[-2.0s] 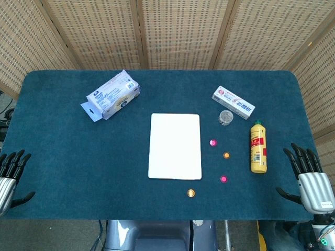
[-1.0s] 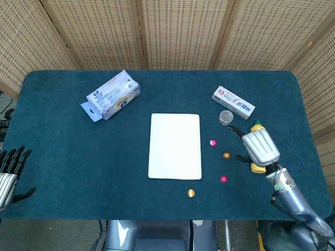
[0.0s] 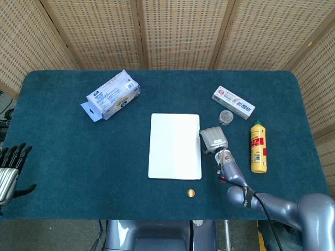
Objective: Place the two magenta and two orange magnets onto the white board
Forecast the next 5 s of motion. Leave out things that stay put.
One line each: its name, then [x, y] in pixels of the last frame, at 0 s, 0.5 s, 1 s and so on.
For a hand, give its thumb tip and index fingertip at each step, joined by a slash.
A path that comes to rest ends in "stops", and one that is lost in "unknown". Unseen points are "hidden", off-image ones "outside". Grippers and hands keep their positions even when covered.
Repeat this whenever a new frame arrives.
magenta round magnet: hidden [213, 142] [213, 142] [213, 142] [213, 143] [209, 142] [200, 138] [173, 141] [171, 144] stops
right robot hand: [204, 150]/[200, 135] [212, 146]/[209, 136] [216, 145]/[214, 137] [216, 146]/[215, 138] [215, 146]/[213, 139] [211, 146]/[209, 138] [202, 142]/[200, 134] [176, 146]/[172, 129] [183, 153]/[179, 134] [220, 159]/[218, 145] [226, 161]/[224, 150]

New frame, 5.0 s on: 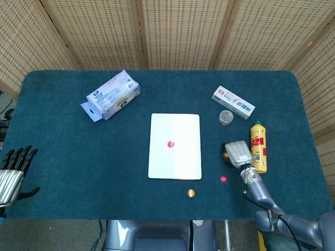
orange round magnet: [227, 155] [227, 155] [226, 155] [225, 154] [213, 150] [190, 142] [185, 143] stops
right robot hand: [226, 161]/[224, 150] [227, 159]/[225, 151] [227, 159]/[225, 150] [226, 158]/[224, 150] [213, 154]/[212, 145] [190, 147]/[189, 137] [191, 149]/[188, 135] [219, 172]/[215, 158] [225, 181]/[222, 169] [225, 183]/[222, 173] [225, 184]/[222, 174]

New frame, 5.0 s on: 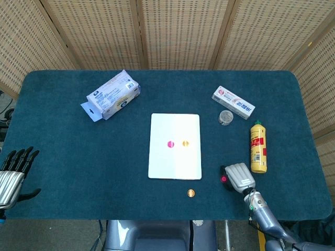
magenta round magnet: [224, 179] [224, 179] [226, 178] [222, 175] [207, 166] [174, 160] [167, 158] stops
right robot hand: [225, 184]/[222, 174] [224, 183]/[222, 175] [227, 183]/[225, 174] [223, 179]/[220, 171] [208, 171]/[205, 161] [175, 164]/[171, 155] [168, 163]/[160, 145] [183, 178]/[173, 159] [197, 195]/[187, 179] [194, 199]/[185, 185] [192, 198]/[185, 187]

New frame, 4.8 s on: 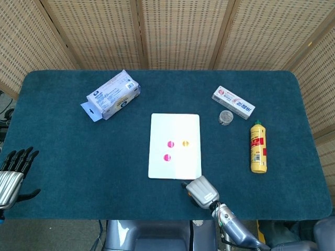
orange round magnet: [191, 193] [191, 193] [191, 193] [191, 194] [191, 194] [185, 181] [176, 162] hidden hidden hidden hidden
right robot hand: [193, 199]/[184, 186] [192, 198]/[185, 187] [192, 197]/[186, 188] [192, 198]/[188, 189] [193, 198]/[188, 190] [187, 185]/[182, 176] [178, 167]/[173, 157] [180, 164]/[175, 154] [182, 161]/[177, 152] [182, 161]/[177, 151] [182, 161]/[177, 149]

